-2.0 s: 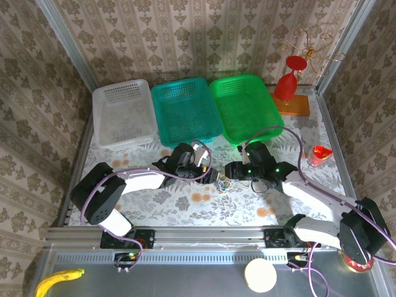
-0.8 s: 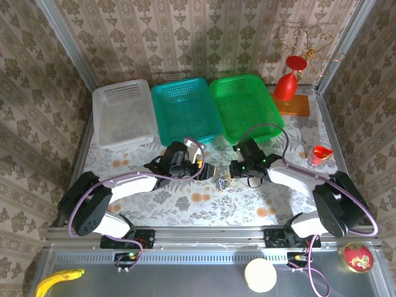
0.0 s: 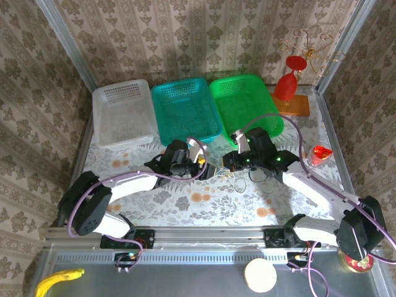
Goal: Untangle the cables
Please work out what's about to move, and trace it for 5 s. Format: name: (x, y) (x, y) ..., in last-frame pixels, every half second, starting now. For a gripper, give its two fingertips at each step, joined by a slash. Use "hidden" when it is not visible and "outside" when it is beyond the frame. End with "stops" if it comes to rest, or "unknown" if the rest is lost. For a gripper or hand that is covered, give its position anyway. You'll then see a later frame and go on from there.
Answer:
blue cable: (223, 171) (219, 171) (215, 171) (212, 171) (212, 171) (212, 169) (215, 165) (217, 161) (216, 155) (212, 147) (202, 138)
white cable: (235, 181) (229, 182) (223, 183) (219, 183) (217, 185) (214, 184) (216, 182) (218, 179) (220, 183) (222, 191) (218, 183)
yellow cable: (227, 175) (222, 175) (217, 175) (214, 175) (215, 175) (215, 174) (217, 172) (219, 170) (224, 176) (230, 187) (222, 178)
blue cable: (222, 174) (218, 174) (213, 173) (211, 174) (211, 174) (212, 172) (215, 169) (217, 167) (222, 171) (227, 179) (219, 171)
white cable: (222, 176) (219, 176) (215, 176) (212, 176) (213, 177) (214, 175) (216, 173) (218, 170) (222, 174) (227, 183) (220, 175)
robot's left gripper: (205, 161)/(216, 168) (207, 159)/(217, 166) (207, 156)/(217, 164) (210, 156)/(214, 160) (214, 159)/(214, 159) (213, 156)/(213, 156) (212, 153)/(212, 153) (220, 148)/(221, 148) (221, 148)/(221, 148) (204, 126)/(205, 126) (158, 99)/(159, 99)
robot's right gripper: (222, 161)/(223, 161) (215, 162)/(215, 162) (212, 165)/(213, 164) (213, 165)/(213, 165) (213, 161)/(214, 161) (218, 158)/(227, 156) (227, 167)/(237, 166) (216, 159)/(225, 156) (220, 162)/(224, 162) (226, 174)/(232, 173) (229, 177)/(235, 177)

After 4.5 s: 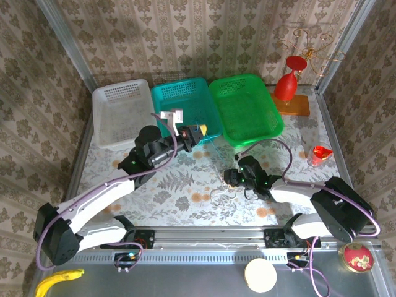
blue cable: (212, 147) (202, 138) (191, 130) (186, 123) (204, 128) (223, 132) (223, 137) (230, 135) (231, 127) (208, 108) (164, 96)
white cable: (222, 191) (218, 183) (214, 176) (212, 170) (223, 174) (233, 178) (228, 170) (230, 175) (225, 176) (230, 184) (233, 187)
yellow cable: (230, 187) (222, 178) (215, 170) (210, 163) (219, 166) (228, 168) (220, 163) (228, 173) (228, 168) (235, 180) (236, 182)
blue cable: (227, 179) (219, 171) (212, 164) (207, 158) (217, 161) (226, 164) (217, 161) (226, 170) (228, 163) (234, 176) (235, 177)
white cable: (227, 183) (220, 175) (213, 168) (209, 163) (218, 166) (228, 168) (218, 163) (227, 173) (228, 166) (234, 179) (234, 180)
robot's left gripper: (205, 127)/(205, 127) (159, 100)/(159, 100) (149, 92)/(149, 92) (178, 97)/(178, 97) (215, 111)/(216, 111) (225, 109)/(225, 109) (229, 109)/(229, 109) (232, 111)/(232, 111) (236, 101)/(236, 102) (202, 67)/(202, 67) (137, 51)/(137, 51)
robot's right gripper: (226, 174)/(232, 173) (229, 177)/(235, 177) (227, 173)/(236, 173) (215, 161)/(226, 157) (215, 162)/(225, 157) (215, 155)/(227, 152) (221, 154)/(231, 150) (220, 156)/(233, 152) (219, 150)/(225, 149) (230, 166)/(234, 166) (229, 165)/(240, 165)

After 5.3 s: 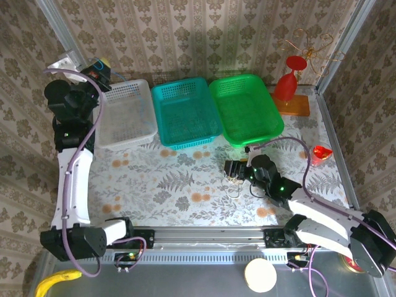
blue cable: (128, 90) (130, 102) (131, 114) (131, 118) stops
white cable: (233, 187) (233, 187) (233, 187) (233, 187) (233, 187) (228, 187) (219, 187) stops
yellow cable: (235, 179) (234, 178) (233, 178) (233, 178) (233, 178) (231, 178) (226, 179) stops
blue cable: (233, 174) (233, 174) (233, 174) (233, 174) (233, 174) (231, 174) (227, 174) (227, 171) (226, 171) (225, 173) (225, 174)
white cable: (232, 177) (231, 176) (230, 175) (230, 175) (230, 175) (228, 176) (225, 178) (224, 175) (224, 176) stops
robot's left gripper: (104, 59)/(104, 59) (100, 87)/(102, 86) (101, 102)/(118, 92) (151, 117)/(170, 116) (181, 149)/(200, 153) (182, 148)/(201, 151) (181, 147)/(200, 149) (191, 162)/(208, 170) (206, 179)/(215, 187) (211, 183)/(217, 188) (216, 186)/(216, 186)
robot's right gripper: (227, 161)/(241, 160) (229, 165)/(242, 164) (229, 166)/(243, 165) (233, 169)/(247, 168) (242, 169)/(252, 170) (230, 175)/(238, 176) (218, 169)/(225, 170) (235, 178)/(243, 179) (232, 176)/(240, 177) (230, 173)/(238, 174) (227, 172)/(237, 173)

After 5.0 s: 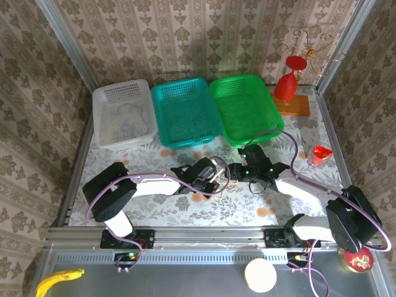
white cable: (219, 185) (221, 184) (218, 174) (215, 169) (213, 169) (212, 168) (214, 164) (217, 155) (218, 155) (219, 153) (215, 153)
yellow cable: (226, 179) (225, 179) (219, 181) (215, 181) (214, 181) (213, 182) (213, 182) (213, 181) (220, 184) (217, 174) (212, 182)
blue cable: (225, 174) (224, 176) (221, 179) (219, 180) (218, 180) (218, 179) (217, 180) (218, 181) (221, 183) (215, 178) (213, 181)
robot's left gripper: (216, 186)/(216, 186) (218, 178)/(218, 178) (211, 158)/(211, 158) (207, 158)/(207, 158) (206, 155)/(206, 155) (206, 155)/(206, 155) (194, 158)/(207, 160) (190, 162)/(206, 170) (208, 162)/(220, 172) (208, 163)/(220, 174) (205, 162)/(217, 173)
robot's right gripper: (227, 172)/(237, 173) (222, 173)/(232, 174) (221, 170)/(232, 171) (234, 155)/(246, 158) (229, 156)/(238, 162) (215, 158)/(220, 161) (217, 145)/(217, 145) (217, 138)/(218, 138) (217, 138)/(217, 138) (218, 137)/(219, 137) (213, 137)/(214, 137)

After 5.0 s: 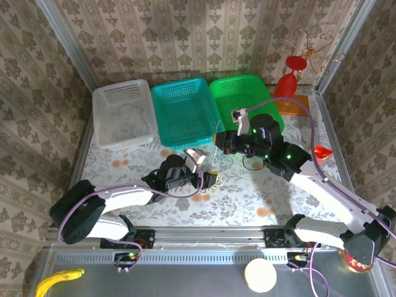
white cable: (215, 153) (213, 147) (215, 127) (223, 90) (218, 84) (222, 99) (229, 115) (237, 126) stops
yellow cable: (212, 182) (212, 174) (204, 175) (201, 179) (203, 179) (204, 181) stops
blue cable: (213, 181) (211, 176) (202, 177) (199, 181) (200, 182) (199, 184) stops
white cable: (217, 183) (213, 177) (203, 177) (201, 182) (202, 184) (201, 186) stops
robot's left gripper: (205, 162)/(217, 173) (212, 162)/(219, 167) (203, 172)/(208, 175) (202, 174)/(206, 177) (201, 165)/(210, 172) (195, 156)/(209, 167) (191, 154)/(208, 165) (190, 154)/(207, 163) (183, 157)/(201, 163) (175, 157)/(194, 160) (176, 158)/(194, 161)
robot's right gripper: (213, 138)/(214, 138) (211, 133)/(211, 133) (221, 95)/(221, 95) (239, 47)/(239, 47) (237, 46)/(238, 46) (235, 65)/(236, 65) (235, 88)/(236, 88) (231, 93)/(245, 93) (219, 147)/(230, 147) (215, 182)/(222, 180) (210, 182)/(213, 181)

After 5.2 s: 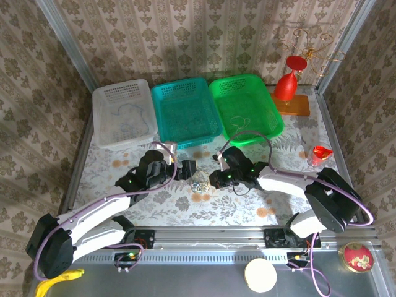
yellow cable: (204, 183) (204, 178) (203, 173) (202, 168) (206, 154) (207, 151) (207, 150) (208, 149) (208, 149) stops
robot's left gripper: (177, 159)/(195, 162) (183, 166)/(201, 173) (193, 169)/(209, 179) (200, 171)/(211, 179) (195, 178)/(202, 182) (190, 169)/(203, 177) (177, 157)/(192, 159) (185, 149)/(194, 146) (192, 145)/(200, 143) (194, 146)/(200, 144) (195, 147)/(201, 146)
robot's right gripper: (210, 181)/(210, 181) (207, 172)/(208, 172) (208, 172)/(208, 172) (207, 165)/(207, 165) (214, 150)/(214, 150) (220, 143)/(220, 143) (223, 148)/(223, 148) (221, 145)/(221, 145) (220, 144)/(220, 144) (219, 143)/(219, 143) (217, 142)/(217, 142)

